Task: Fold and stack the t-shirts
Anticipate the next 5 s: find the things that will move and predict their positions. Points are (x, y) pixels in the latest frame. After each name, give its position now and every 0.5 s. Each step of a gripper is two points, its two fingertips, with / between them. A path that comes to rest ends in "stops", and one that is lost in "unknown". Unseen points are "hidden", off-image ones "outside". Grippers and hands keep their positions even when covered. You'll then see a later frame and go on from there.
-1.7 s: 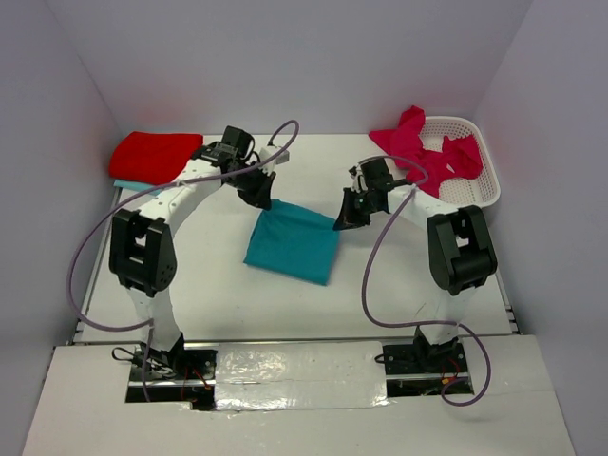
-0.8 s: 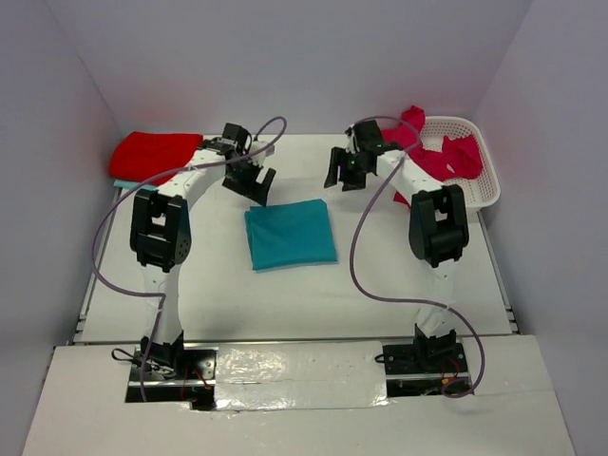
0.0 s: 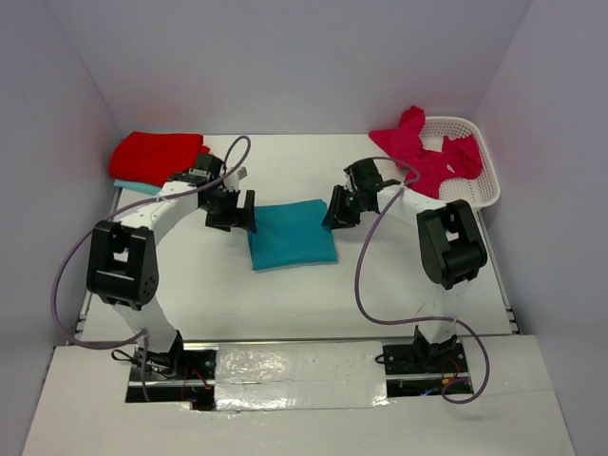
teal folded t-shirt: (291, 235) (291, 235) (285, 233) (246, 190) (215, 167) (185, 157) (172, 153) (163, 152) stops
robot's left gripper: (232, 230)/(257, 231) (244, 241)/(268, 236) (269, 241)/(269, 241) (224, 169)/(224, 169) (190, 141)/(190, 141) (154, 133)/(154, 133) (138, 141)/(143, 143) (114, 142)/(143, 148) (153, 110)/(183, 120) (180, 165)/(205, 176) (174, 148)/(200, 163)
robot's right gripper: (322, 224)/(329, 227) (323, 234)/(330, 237) (317, 235)/(324, 238) (323, 233)/(331, 234) (328, 235)/(335, 236) (329, 237)/(336, 238) (330, 239)/(338, 240) (329, 236)/(337, 236) (329, 167)/(355, 170) (432, 145)/(455, 161) (428, 180)/(428, 180)

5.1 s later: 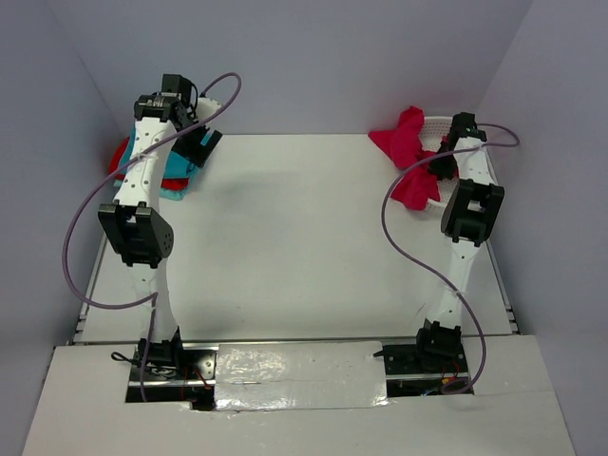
crimson t-shirt: (423, 160) (369, 181) (315, 202) (269, 220) (266, 215) (263, 211) (273, 206) (278, 208) (271, 224) (278, 221) (285, 218)
robot's left gripper: (176, 150)/(201, 166) (168, 149)/(195, 163) (115, 136)/(150, 142) (134, 143)/(164, 150) (283, 244)/(287, 272) (302, 257)/(303, 284) (291, 261)/(291, 261) (158, 174)/(158, 174) (163, 149)/(163, 149) (149, 26)/(149, 26) (176, 133)/(176, 133)
robot's right gripper: (429, 180)/(429, 180) (456, 100)/(456, 100) (392, 67)/(392, 67) (269, 183)/(296, 184) (338, 179)/(347, 182) (293, 189)/(312, 190) (314, 199)/(314, 199) (383, 182)/(383, 182) (355, 157)/(355, 157) (376, 34)/(376, 34) (364, 168)/(364, 168)

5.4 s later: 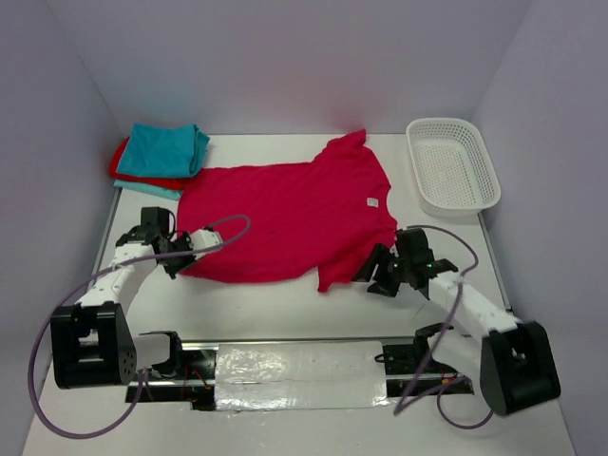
crimson t-shirt: (291, 216) (291, 224) (292, 231) (291, 232) (289, 241) (287, 241) (282, 233) stops
robot's left gripper: (188, 265)/(188, 265) (180, 273)/(180, 273) (177, 268)/(177, 268) (176, 265)/(176, 265) (169, 285)/(169, 285) (174, 274)/(174, 274) (165, 267)/(165, 267) (166, 264)/(166, 264) (140, 240)/(167, 245) (153, 291)/(178, 290) (171, 286)/(171, 286)
robot's right gripper: (353, 278)/(367, 287) (366, 266)/(385, 275) (373, 304)/(392, 312) (383, 306)/(383, 306) (400, 295)/(400, 295) (389, 260)/(389, 260) (377, 221)/(377, 221) (371, 210)/(371, 210) (356, 195)/(376, 199) (377, 262)/(393, 271) (379, 263)/(379, 264)

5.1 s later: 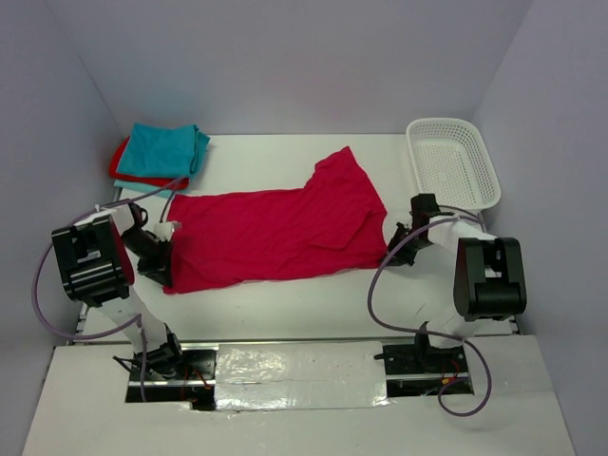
crimson t-shirt: (279, 231) (276, 243) (276, 248) stops
robot's left gripper: (171, 286)/(171, 286) (148, 286)/(149, 286) (94, 205)/(107, 209) (319, 263)/(315, 278) (340, 283)/(335, 298) (334, 282)/(332, 291) (340, 274)/(337, 287) (336, 279)/(335, 287) (336, 281)/(336, 281) (318, 265)/(318, 265) (321, 266)/(321, 266)
robot's right gripper: (381, 264)/(381, 264) (387, 293)/(388, 294) (393, 254)/(406, 264) (374, 228)/(384, 233) (366, 244)/(376, 248) (368, 243)/(378, 247) (369, 241)/(379, 244) (369, 242)/(379, 245) (373, 244)/(375, 244) (373, 242)/(378, 244) (369, 244)/(372, 245)

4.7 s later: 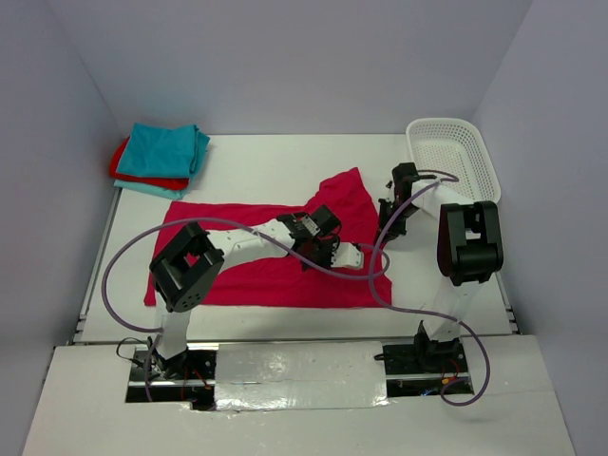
robot's left gripper: (320, 266)/(320, 266) (320, 265)/(320, 265) (308, 250)/(308, 250) (308, 262)/(308, 262) (303, 271)/(294, 288) (303, 259)/(303, 259) (258, 248)/(258, 248) (152, 202)/(169, 203) (158, 215)/(178, 211) (163, 203)/(179, 200) (176, 206)/(185, 204)
robot's right gripper: (374, 243)/(376, 243) (370, 245)/(370, 245) (371, 248)/(371, 248) (373, 274)/(373, 274) (369, 274)/(382, 277) (361, 250)/(361, 250) (356, 262)/(357, 262) (342, 146)/(358, 151) (349, 171)/(364, 178) (343, 172)/(355, 178) (345, 180)/(345, 180)

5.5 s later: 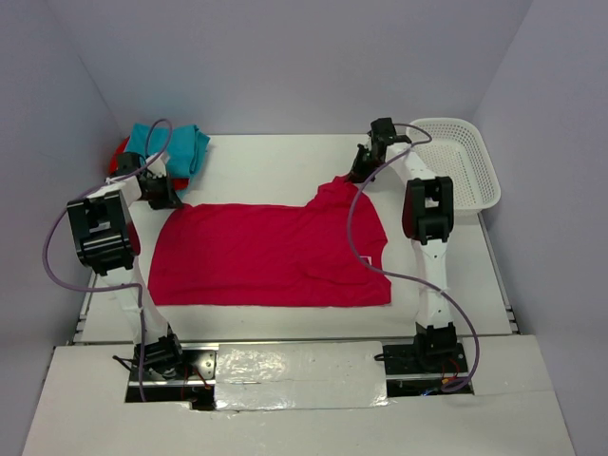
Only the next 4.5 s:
crimson t-shirt: (275, 251) (271, 258) (268, 265) stops
robot's left gripper: (182, 206)/(182, 206) (164, 206)/(164, 206) (158, 241)/(158, 241) (150, 230)/(150, 230) (141, 245)/(158, 253) (191, 166)/(191, 167) (332, 243)/(337, 252) (334, 243)/(341, 252) (340, 251)/(340, 251) (339, 238)/(339, 238)
robot's right gripper: (345, 182)/(345, 182) (359, 208)/(359, 208) (369, 249)/(369, 249) (374, 248)/(374, 248) (366, 274)/(367, 275) (368, 263)/(382, 270) (369, 264)/(380, 271) (367, 269)/(376, 275) (372, 273)/(374, 274) (375, 272)/(375, 272)

